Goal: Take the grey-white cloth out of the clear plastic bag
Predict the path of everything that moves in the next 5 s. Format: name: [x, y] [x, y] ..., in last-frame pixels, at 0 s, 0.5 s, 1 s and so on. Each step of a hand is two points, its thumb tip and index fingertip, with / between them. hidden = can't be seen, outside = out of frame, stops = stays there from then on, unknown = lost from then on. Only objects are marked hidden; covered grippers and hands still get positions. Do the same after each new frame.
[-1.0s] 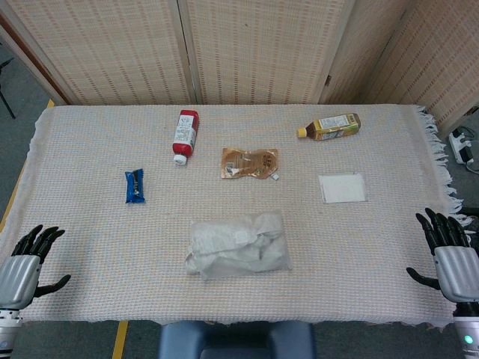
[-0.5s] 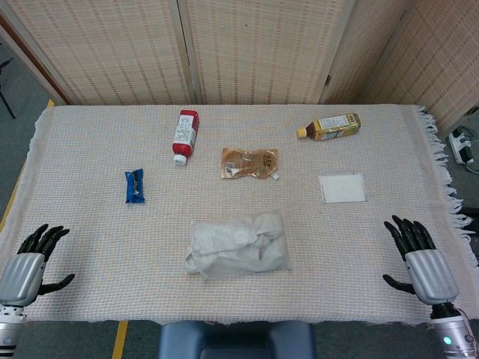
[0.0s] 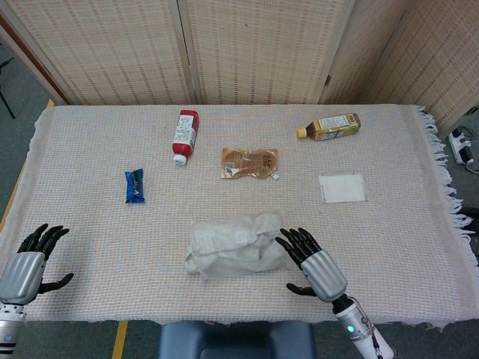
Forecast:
grey-white cloth: [237, 245] [237, 245] [224, 230] [227, 223] stops
clear plastic bag: [239, 245] [239, 245] [225, 228] [228, 221] stops
left robot hand: [73, 274]/[69, 230] [71, 274]/[67, 230] [67, 273]/[61, 228] [73, 276]/[70, 233] [115, 286]/[115, 262] [164, 286]/[166, 268] [190, 280]/[193, 263] [202, 275]/[205, 261] [203, 270]/[206, 262] [198, 268]/[202, 261] [188, 269]/[190, 263]
right robot hand: [287, 285]/[275, 239] [258, 275]/[241, 233] [254, 238]/[239, 196] [260, 224]/[253, 178] [349, 265]/[352, 214] [368, 276]/[370, 225] [373, 277]/[376, 225] [376, 277]/[380, 223] [376, 279]/[379, 225] [368, 277]/[369, 226] [336, 254]/[334, 220]

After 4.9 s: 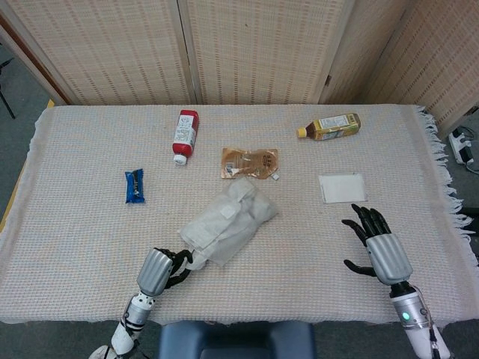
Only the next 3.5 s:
grey-white cloth: [227, 223] [224, 225] [223, 226] [221, 226] [214, 227] [181, 234] [169, 237] [169, 237]
clear plastic bag: [228, 221] [226, 224] [224, 224] [223, 224] [234, 221] [284, 214] [312, 217] [317, 220]
left robot hand: [189, 268]/[192, 263] [182, 270]/[185, 263] [179, 267]/[181, 260] [176, 265]/[178, 257] [160, 259]/[163, 250] [111, 248]/[112, 239] [101, 252]/[97, 219] [79, 267]/[69, 221]
right robot hand: [344, 261]/[342, 221] [303, 232]/[305, 215] [276, 220]/[280, 207] [270, 215]/[273, 208] [284, 210]/[285, 207] [337, 204]/[339, 200] [375, 222]/[383, 190] [402, 258]/[414, 205]

